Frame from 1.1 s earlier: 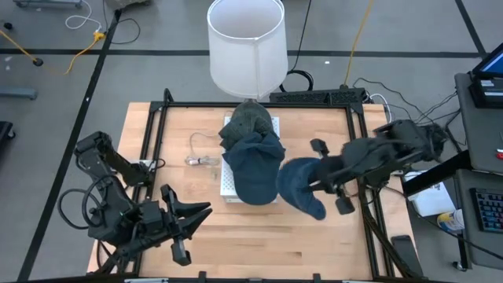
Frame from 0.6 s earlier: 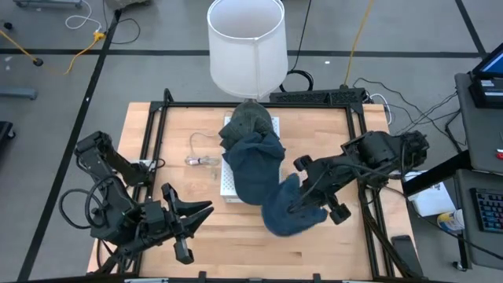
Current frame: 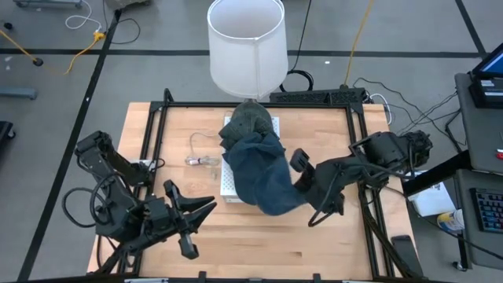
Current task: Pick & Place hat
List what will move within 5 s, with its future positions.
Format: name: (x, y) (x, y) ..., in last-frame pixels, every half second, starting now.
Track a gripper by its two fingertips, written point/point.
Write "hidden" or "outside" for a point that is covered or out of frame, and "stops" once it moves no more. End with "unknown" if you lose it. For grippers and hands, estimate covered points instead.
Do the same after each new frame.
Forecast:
blue baseball cap: (281, 187) (265, 182) (254, 171) stops
robot's left gripper: (214, 198)/(216, 203) (216, 194)/(218, 198) (218, 190)/(220, 194) (220, 186)/(222, 190) (214, 176)/(217, 180) (214, 173)/(218, 176) (215, 172)/(218, 176) (215, 172)/(218, 176) (211, 169)/(215, 173) (200, 176)/(201, 182) (208, 159)/(208, 164)
robot's right gripper: (294, 192)/(294, 191) (279, 175)/(278, 174) (264, 162)/(263, 161) (254, 143)/(253, 142) (248, 133)/(247, 132) (253, 141)/(252, 140) (252, 148)/(252, 147) (255, 147)/(250, 140) (258, 147)/(255, 134) (282, 174)/(280, 159) (301, 177)/(299, 164)

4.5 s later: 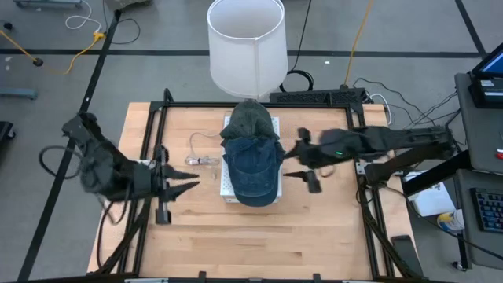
robot's left gripper: (200, 176)/(201, 182) (208, 159)/(208, 164) (213, 157)/(214, 161) (207, 161)/(208, 164) (200, 164)/(200, 168) (193, 160)/(193, 163) (189, 158)/(189, 161) stops
robot's right gripper: (282, 174)/(280, 159) (301, 177)/(299, 164) (303, 181)/(302, 169) (309, 181)/(308, 168) (317, 166)/(318, 153) (321, 167)/(321, 154) (321, 168)/(320, 156) (318, 171)/(317, 160) stops

